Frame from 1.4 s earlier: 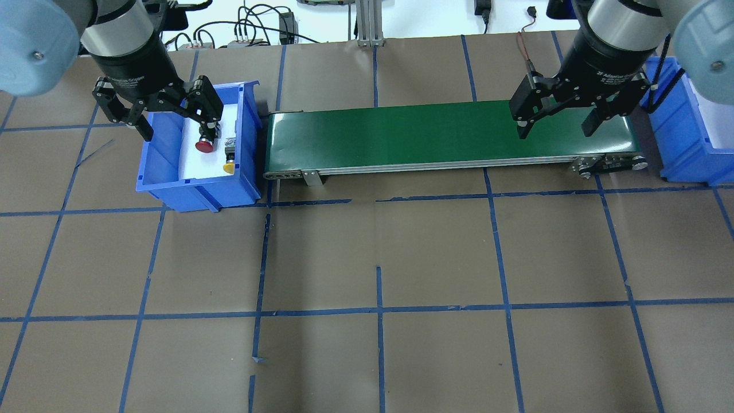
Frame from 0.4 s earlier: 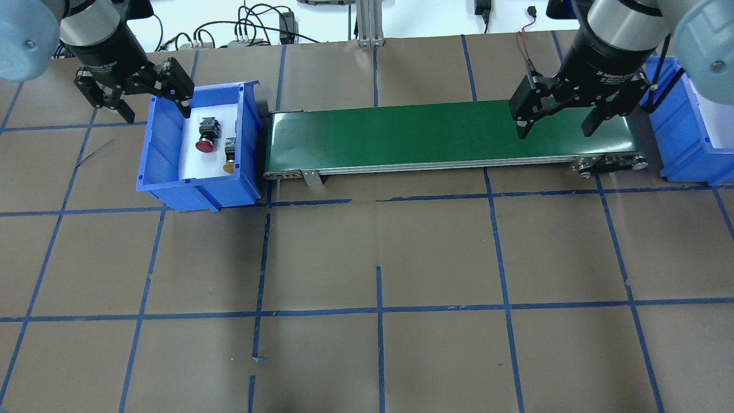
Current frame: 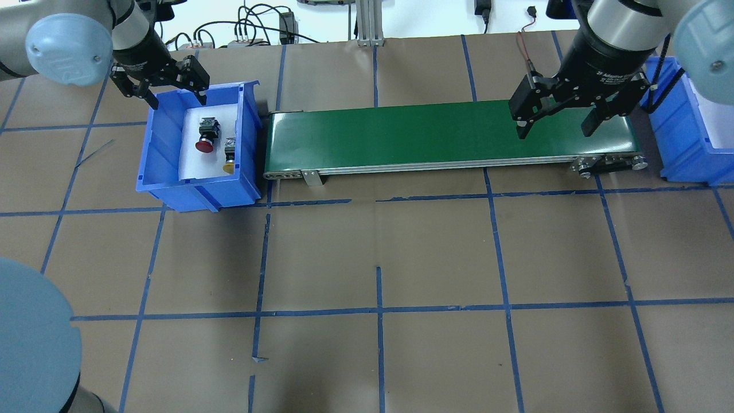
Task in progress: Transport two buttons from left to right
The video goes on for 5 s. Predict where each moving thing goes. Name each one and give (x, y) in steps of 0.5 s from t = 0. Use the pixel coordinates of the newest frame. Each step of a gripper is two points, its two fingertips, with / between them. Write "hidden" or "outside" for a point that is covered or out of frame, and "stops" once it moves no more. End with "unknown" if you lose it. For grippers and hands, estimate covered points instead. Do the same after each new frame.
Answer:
red push button: (208, 134) (208, 134) (208, 134) (208, 134) (208, 134) (205, 131) (202, 127) (189, 115) (188, 97) (230, 90) (273, 99)
robot's left gripper: (159, 106)/(203, 101) (174, 92)/(214, 91) (185, 106)/(222, 106) (190, 123)/(226, 125) (191, 126)/(227, 128) (195, 134)/(230, 136) (202, 135)/(224, 136) (191, 118)/(208, 119) (166, 91)/(187, 91) (229, 89)/(250, 87) (269, 97)/(289, 95)

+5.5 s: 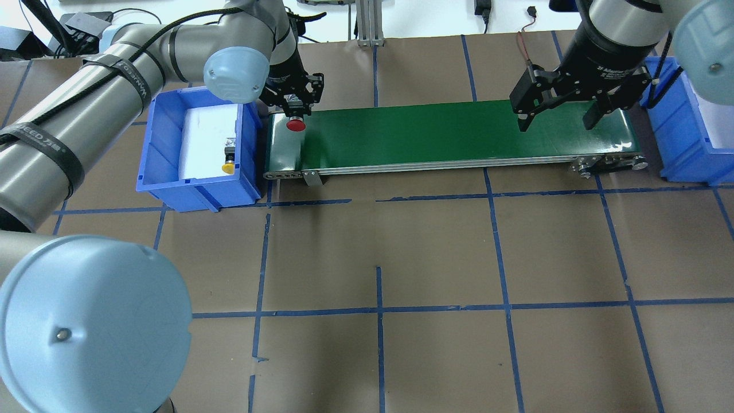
red push button: (295, 114) (311, 123) (320, 128) (324, 130) (330, 130) (335, 130) (342, 130) (348, 128) (354, 128) (361, 128) (366, 128)
robot's left gripper: (289, 113)/(308, 111) (305, 121)/(323, 119) (295, 114)/(330, 109) (250, 94)/(292, 87) (186, 81)/(230, 76) (165, 80)/(209, 80) (158, 74)/(204, 76) (146, 71)/(194, 74) (134, 70)/(183, 69) (134, 78)/(179, 59) (147, 104)/(182, 75)

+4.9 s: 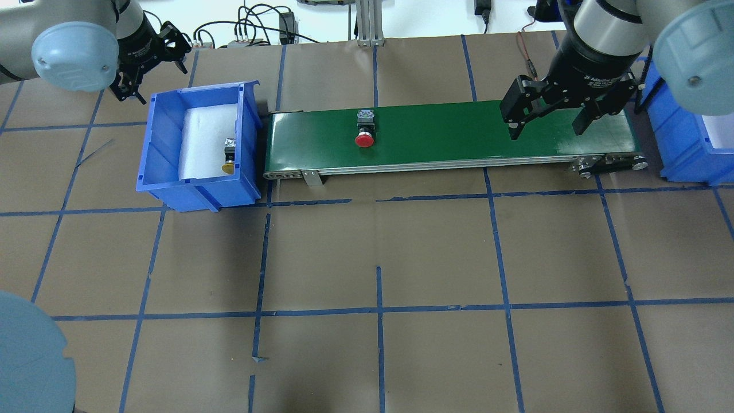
red push button: (365, 128) (371, 127) (377, 127) (383, 127) (388, 127) (394, 126) (400, 126) (406, 126) (412, 126) (418, 125) (423, 124)
robot's left gripper: (144, 99)/(181, 71) (167, 115)/(193, 80) (185, 133)/(205, 97) (196, 145)/(213, 109) (204, 156)/(220, 123) (212, 162)/(225, 130) (215, 160)/(228, 128) (220, 161)/(232, 129) stops
robot's right gripper: (514, 135)/(573, 131) (513, 135)/(571, 131) (511, 136)/(569, 132) (508, 135)/(564, 130) (494, 130)/(548, 125) (445, 121)/(495, 115) (430, 99)/(475, 98) (412, 88)/(453, 92) (404, 97)/(444, 102) (399, 106)/(437, 110) (408, 114)/(426, 115)

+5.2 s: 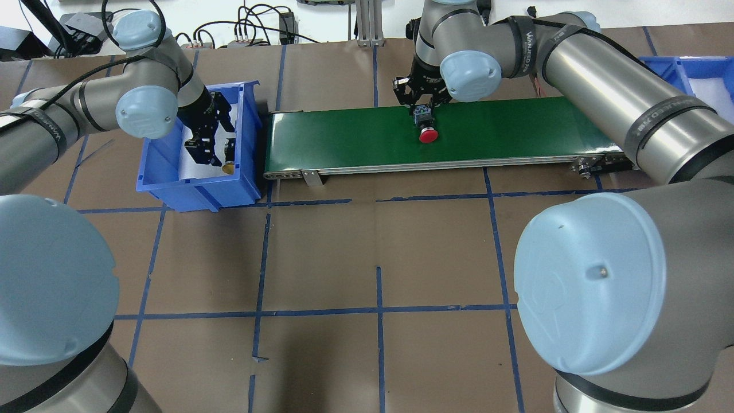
red push button: (425, 124) (504, 91) (603, 75) hidden hidden (733, 118) (730, 120) (723, 128) (715, 132) stops
yellow push button: (229, 156) (229, 156) (229, 156) (229, 156) (229, 156) (229, 155) (227, 149) (214, 131) (199, 109) (238, 91) (279, 91)
robot's left gripper: (219, 164)/(230, 132) (218, 165)/(230, 133) (219, 171)/(231, 140) (220, 173)/(232, 142) (220, 174)/(232, 143) (220, 169)/(231, 143) (217, 161)/(227, 135) (201, 145)/(211, 115) (185, 125)/(196, 90) (223, 106)/(234, 70) (269, 107)/(279, 73)
robot's right gripper: (414, 112)/(431, 112) (484, 79)/(502, 77) (617, 65)/(635, 60) (733, 86)/outside (733, 105)/outside (721, 112)/outside (710, 114)/(726, 110) (701, 119)/(716, 116) (699, 120)/(715, 117) (699, 120)/(719, 115) (714, 103)/outside

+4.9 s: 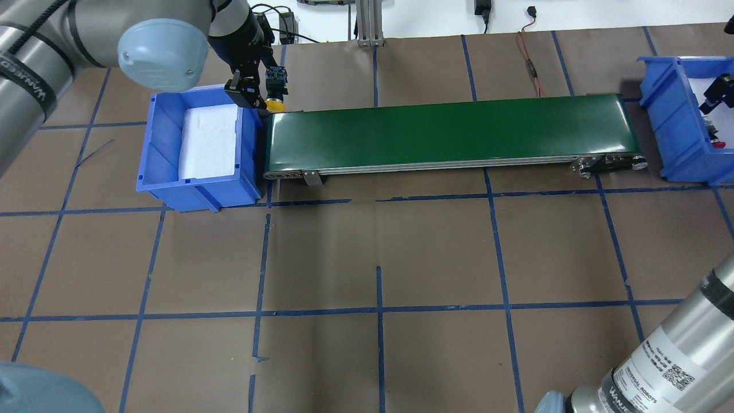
yellow push button: (275, 89) (292, 98) (297, 106) (301, 121) (304, 129) (307, 129) (313, 129) (318, 128) (323, 128) (329, 128) (334, 128)
robot's left gripper: (262, 105)/(272, 70) (280, 111)/(288, 80) (285, 119)/(293, 89) (289, 124)/(297, 95) (288, 128)/(298, 93) (277, 113)/(295, 77) (251, 95)/(275, 58) (202, 91)/(235, 54) (163, 89)/(213, 67) (154, 79)/(212, 75) (159, 87)/(217, 86)
robot's right gripper: (708, 109)/(732, 103) (691, 63)/(723, 50) (600, 20)/outside (554, 22)/outside (556, 35)/(597, 6) (556, 36)/(597, 7) (555, 40)/(596, 11) (555, 41)/(596, 13) stops

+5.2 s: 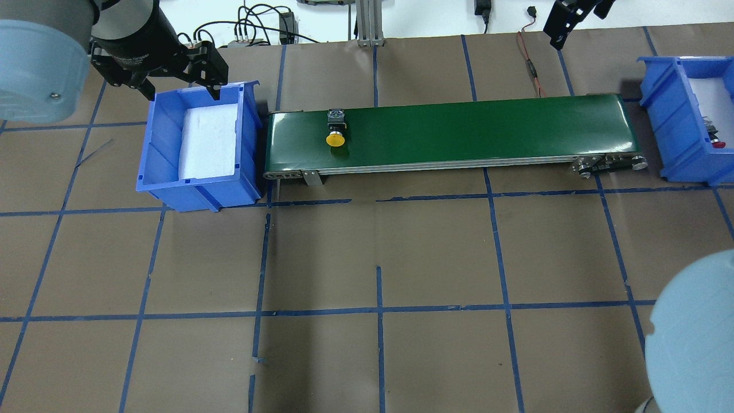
yellow push button: (336, 128) (341, 127) (346, 127) (352, 127) (357, 127) (363, 126) (367, 126) (373, 126) (378, 126) (384, 126) (403, 118)
robot's left gripper: (156, 96)/(215, 95) (125, 117)/(193, 116) (122, 152)/(192, 151) (126, 158)/(195, 156) (129, 161)/(197, 159) (130, 162)/(198, 160) (130, 163)/(198, 161) (129, 163)/(197, 162) (128, 161)/(196, 160) stops
robot's right gripper: (558, 46)/(599, 17) (556, 48)/(598, 21) (539, 57)/(586, 40) (509, 66)/(556, 58) (452, 78)/(498, 75) (419, 95)/(464, 95) (390, 108)/(433, 110) (368, 101)/(409, 102) (365, 109)/(404, 110) (370, 114)/(401, 114) (385, 112)/(402, 111)

